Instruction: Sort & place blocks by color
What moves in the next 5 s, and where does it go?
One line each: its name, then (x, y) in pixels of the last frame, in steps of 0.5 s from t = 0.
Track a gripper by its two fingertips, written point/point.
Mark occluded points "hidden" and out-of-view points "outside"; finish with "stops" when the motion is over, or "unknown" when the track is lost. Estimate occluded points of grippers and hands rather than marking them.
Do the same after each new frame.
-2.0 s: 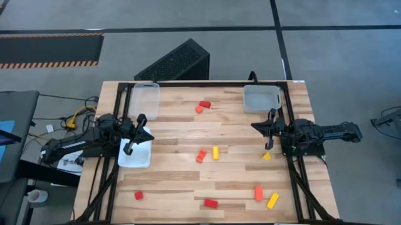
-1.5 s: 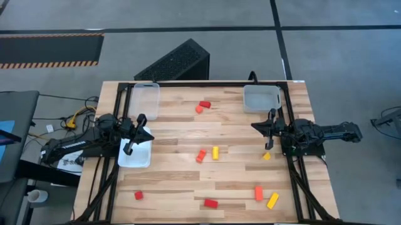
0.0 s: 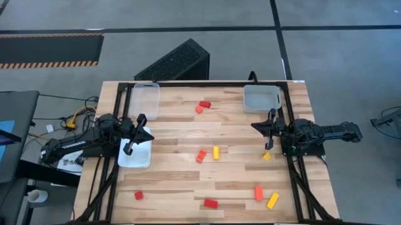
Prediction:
robot's left gripper: (154, 139)/(154, 139) (154, 138)/(154, 138) (156, 124)/(156, 124) (154, 115)/(154, 117) (157, 116)/(157, 119) (157, 115)/(157, 118) (156, 113)/(156, 117) (155, 112)/(156, 116) (155, 112)/(156, 115) (154, 110)/(155, 113) (153, 109)/(154, 112)
robot's right gripper: (251, 126)/(251, 125) (251, 125)/(251, 124) (251, 125)/(252, 124) (252, 123)/(252, 121) (252, 121)/(252, 120) (254, 118)/(255, 116) (252, 120)/(255, 112) (248, 123)/(250, 115) (246, 122)/(249, 115) (241, 123)/(244, 116) (233, 131)/(237, 123)

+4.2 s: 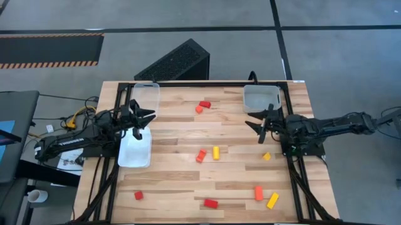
robot's right gripper: (245, 122)/(247, 114) (238, 124)/(242, 117) (231, 132)/(234, 124) (222, 131)/(226, 123) (227, 144)/(231, 137) (255, 154)/(260, 148) (266, 156)/(273, 151) (266, 158)/(275, 152) (263, 153)/(275, 150) (258, 159)/(270, 156) (258, 160)/(267, 158)

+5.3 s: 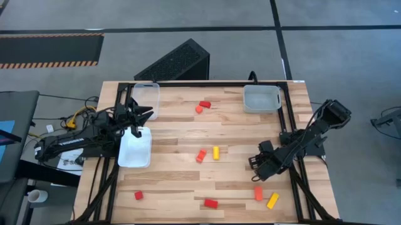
small yellow block: hidden (248, 148) (228, 131) (227, 109) (249, 99) hidden hidden hidden (255, 105) stops
robot's right gripper: (257, 160)/(264, 158) (243, 148)/(248, 147) (219, 134)/(222, 131) (224, 111)/(227, 109) (252, 100)/(256, 99) (251, 103)/(259, 102) (245, 101)/(252, 98) (236, 115)/(241, 109) (232, 122)/(237, 115) (228, 129)/(231, 120) (230, 132)/(232, 124)

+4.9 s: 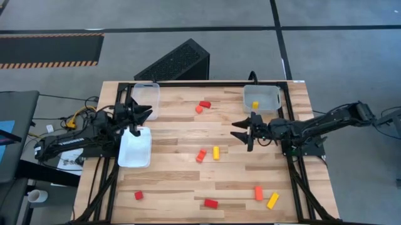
robot's left gripper: (152, 107)/(153, 110) (157, 104)/(158, 108) (181, 105)/(182, 108) (198, 108)/(200, 113) (196, 100)/(202, 110) (195, 98)/(201, 107) (196, 99)/(200, 109) (197, 104)/(201, 114) (197, 106)/(199, 112) stops

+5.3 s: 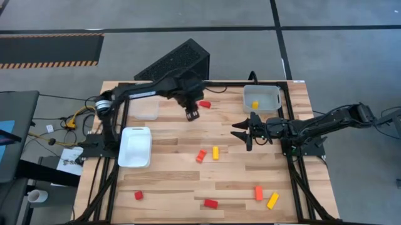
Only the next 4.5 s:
robot's left gripper: (193, 106)/(195, 110) (167, 117)/(169, 120) (145, 138)/(147, 142) (140, 141)/(143, 144) (141, 145)/(143, 148) (141, 144)/(145, 148) (149, 134)/(154, 139) (176, 114)/(178, 121) (183, 93)/(184, 99) (194, 94)/(195, 100)
robot's right gripper: (230, 132)/(232, 125) (233, 132)/(234, 125) (237, 130)/(237, 123) (249, 135)/(246, 127) (249, 135)/(246, 127) (249, 134)/(246, 126) (248, 133)/(246, 125) (245, 134)/(244, 126) (247, 99)/(252, 93) (246, 90)/(251, 85)

